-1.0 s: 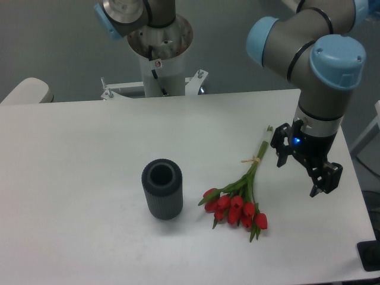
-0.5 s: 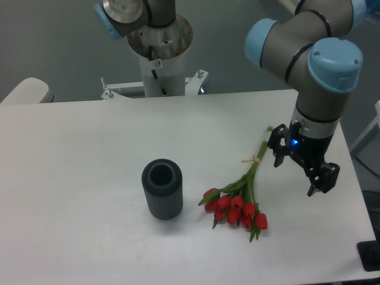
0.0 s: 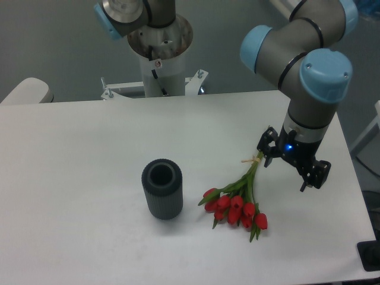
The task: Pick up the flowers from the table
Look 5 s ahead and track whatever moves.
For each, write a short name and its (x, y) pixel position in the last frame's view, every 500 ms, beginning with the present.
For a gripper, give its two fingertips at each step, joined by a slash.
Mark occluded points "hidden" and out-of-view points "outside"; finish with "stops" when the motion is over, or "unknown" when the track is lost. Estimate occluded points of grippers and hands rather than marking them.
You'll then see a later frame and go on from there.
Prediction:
bouquet of red tulips: (241, 197) (241, 197) (241, 197) (241, 197) (241, 197) (241, 197) (241, 197) (239, 198) (239, 200) (256, 214) (262, 226)
gripper: (301, 188)/(268, 166) (293, 185)/(259, 171) (281, 182)/(250, 169) (267, 182)/(238, 169) (259, 182)/(232, 169) (254, 187)/(227, 174) (253, 189)/(227, 175) (245, 190)/(233, 184) (248, 193)/(240, 189) (269, 207)/(260, 202) (272, 224)/(261, 219)

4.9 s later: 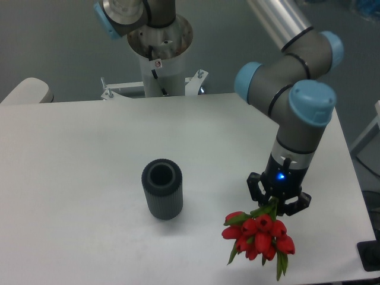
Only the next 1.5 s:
bouquet of red tulips: (264, 226) (256, 227) (277, 214) (278, 211)
gripper: (274, 218)/(263, 213) (253, 229)/(241, 222) (270, 220)/(257, 213) (273, 221)/(260, 214)

